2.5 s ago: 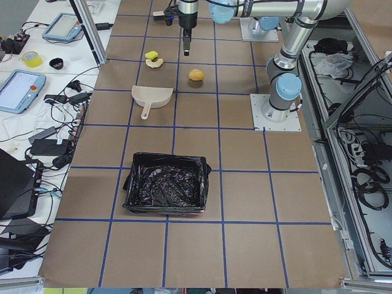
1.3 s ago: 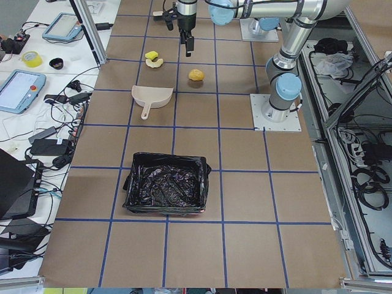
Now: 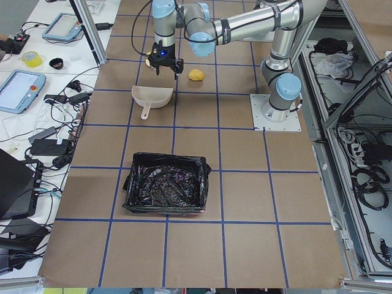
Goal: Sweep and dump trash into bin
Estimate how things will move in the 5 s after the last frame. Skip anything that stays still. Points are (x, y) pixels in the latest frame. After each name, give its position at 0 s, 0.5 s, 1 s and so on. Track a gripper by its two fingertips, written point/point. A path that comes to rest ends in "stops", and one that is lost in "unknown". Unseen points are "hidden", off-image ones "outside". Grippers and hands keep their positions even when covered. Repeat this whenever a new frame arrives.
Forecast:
beige dustpan: (152, 99) (152, 99) (152, 99) (152, 99) (152, 99) (151, 98) (149, 97) (147, 95) (146, 93) (144, 82) (148, 78)
robot's left gripper: (175, 79)/(158, 76) (162, 88)/(144, 87) (151, 96)/(133, 97) (150, 106)/(133, 107) (154, 114)/(138, 114) (154, 115)/(140, 115) (149, 113)/(143, 113) (148, 113)/(142, 113) (142, 108)/(136, 108) (141, 96)/(135, 96) (146, 91)/(140, 92)
robot's right gripper: outside outside (183, 1)/outside (184, 7)/outside (186, 11)/(182, 5) (186, 12)/(182, 6) (185, 13)/(182, 7) (186, 13)/(183, 7) (186, 14)/(184, 9) stops

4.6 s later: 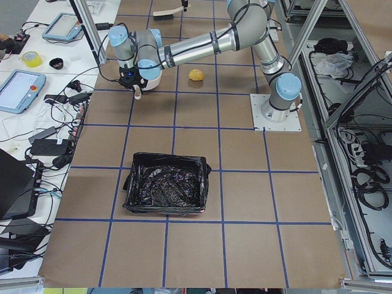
beige dustpan: (144, 80) (149, 78) (150, 76) (150, 75) (151, 73) (152, 72) (153, 70) (154, 69) (157, 67) (159, 65) (164, 62)
robot's left gripper: (142, 94)/(136, 94) (147, 91)/(142, 92) (149, 88)/(144, 89) (150, 86)/(144, 86) (151, 84)/(146, 85) (151, 83)/(146, 83) (152, 81)/(146, 81) (152, 80)/(147, 80) (154, 81)/(149, 81) (153, 79)/(148, 79) (155, 76)/(150, 76)
robot's right gripper: (185, 13)/(183, 9) (185, 13)/(184, 11) (183, 11)/(182, 8) (179, 14)/(178, 11) (179, 27)/(179, 25) (178, 37)/(178, 35) (178, 47)/(178, 45) (182, 55)/(182, 52) (181, 57)/(181, 55) (181, 41)/(181, 38) (181, 27)/(182, 24)

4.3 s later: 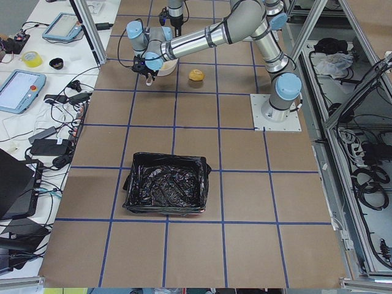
beige dustpan: (158, 66) (162, 63) (167, 60) (174, 68) (183, 80) (189, 86) (191, 87) (193, 89) (194, 88) (194, 83) (193, 79)
hand brush with black bristles: hidden hidden (171, 20) (178, 26) (188, 34) hidden hidden hidden hidden hidden hidden
robot's left gripper: (154, 81)/(149, 80) (153, 77)/(148, 77) (159, 75)/(154, 75) (168, 81)/(162, 81) (179, 96)/(173, 95) (185, 104)/(179, 104) (189, 100)/(183, 101) (194, 104)/(188, 104) (193, 101)/(187, 102) (192, 99)/(187, 99) (191, 94)/(185, 93)
robot's right gripper: (180, 47)/(180, 44) (182, 31)/(182, 28) (182, 23)/(182, 20) (190, 22)/(190, 19) (201, 34)/(201, 31) (209, 43)/(209, 40) (214, 51)/(215, 49) (219, 58)/(219, 55) (222, 64)/(223, 61) (222, 75)/(222, 72) (217, 72)/(218, 70)

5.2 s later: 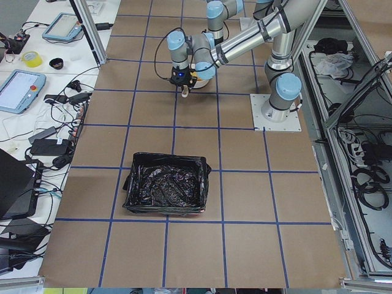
beige dustpan: (192, 78) (189, 76) (185, 75) (181, 74) (174, 89) (168, 105) (163, 122) (165, 144) (168, 164) (172, 185) (171, 196)
hand brush with black bristles: hidden hidden hidden (186, 36) (177, 24) (168, 11) (166, 7) (168, 9) (168, 11) stops
yellow sponge piece: hidden hidden hidden (176, 64) (168, 79) (159, 95) (153, 112) hidden hidden hidden hidden
pale curved food scrap: hidden hidden hidden (176, 73) (169, 88) (161, 105) (154, 122) (158, 143) (163, 165) (169, 186) (168, 198)
orange bread roll: (197, 73) hidden hidden hidden hidden (172, 105) (168, 116) (172, 137) (179, 157) (186, 178) (187, 188)
robot's left gripper: (189, 92)/(184, 92) (188, 91)/(182, 90) (185, 87)/(179, 87) (178, 90)/(173, 89) (171, 105)/(165, 105) (162, 123)/(155, 123) (157, 142)/(149, 143) (162, 168)/(154, 169) (168, 194)/(159, 195) (173, 217)/(164, 218) (174, 231)/(164, 231)
robot's right gripper: (217, 69)/(218, 66) (220, 57)/(221, 54) (218, 48)/(218, 46) (205, 39)/(205, 36) (187, 23)/(187, 20) (181, 8)/(181, 6) (181, 7)/(181, 5) (184, 11)/(184, 9) stops

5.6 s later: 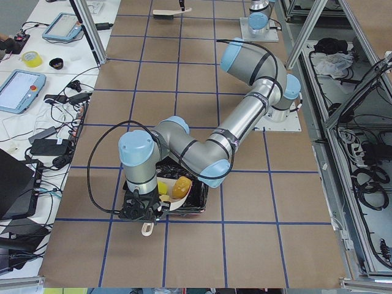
beige dustpan: (165, 197) (163, 201) (161, 199) (159, 189) (154, 168) (147, 141) (141, 124) (139, 110) (144, 106) (150, 101) (152, 100)
yellow sponge piece: (161, 187) hidden hidden (171, 201) stops
pale curved food scrap: (159, 198) (155, 185) (152, 176) (148, 176) stops
orange bread roll: (181, 187) (185, 179) (187, 173) stops
robot's left gripper: (156, 223)/(146, 223) (150, 221)/(141, 220) (146, 213)/(136, 213) (144, 204)/(134, 203) (142, 185)/(133, 184) (138, 161)/(129, 160) (134, 137)/(126, 137) (136, 125)/(129, 125) (143, 118)/(137, 118) (148, 115)/(142, 116) (155, 114)/(150, 115)
robot's right gripper: (183, 13)/(183, 10) (182, 13)/(182, 9) (178, 6)/(178, 0) outside outside outside outside stops

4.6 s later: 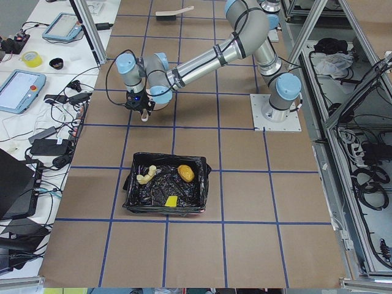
robot's left gripper: (150, 115)/(144, 115) (156, 115)/(150, 115) (154, 116)/(148, 115) (156, 114)/(147, 114) (156, 111)/(144, 110) (153, 98)/(135, 95) (152, 83)/(137, 74) (151, 68)/(143, 56) (155, 61)/(153, 49) (168, 49)/(169, 37) (177, 47)/(179, 35)

